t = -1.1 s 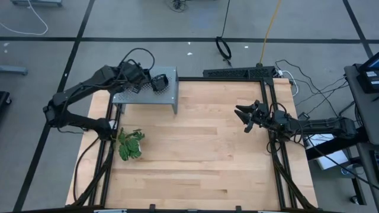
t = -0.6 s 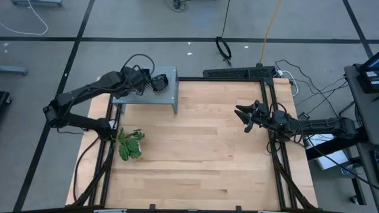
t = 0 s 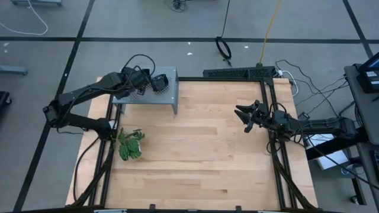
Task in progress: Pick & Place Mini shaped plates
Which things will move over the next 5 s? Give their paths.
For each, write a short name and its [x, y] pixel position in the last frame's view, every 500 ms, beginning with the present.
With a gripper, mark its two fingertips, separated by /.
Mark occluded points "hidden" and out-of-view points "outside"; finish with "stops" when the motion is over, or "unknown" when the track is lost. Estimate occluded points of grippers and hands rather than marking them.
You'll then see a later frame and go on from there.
robot's left gripper: [126, 81]/[129, 82] [126, 72]/[134, 75] [127, 80]/[133, 84] [125, 88]/[130, 91] [125, 91]/[128, 94] [132, 90]/[135, 94] [137, 93]/[138, 98] [141, 98]/[144, 103] stops

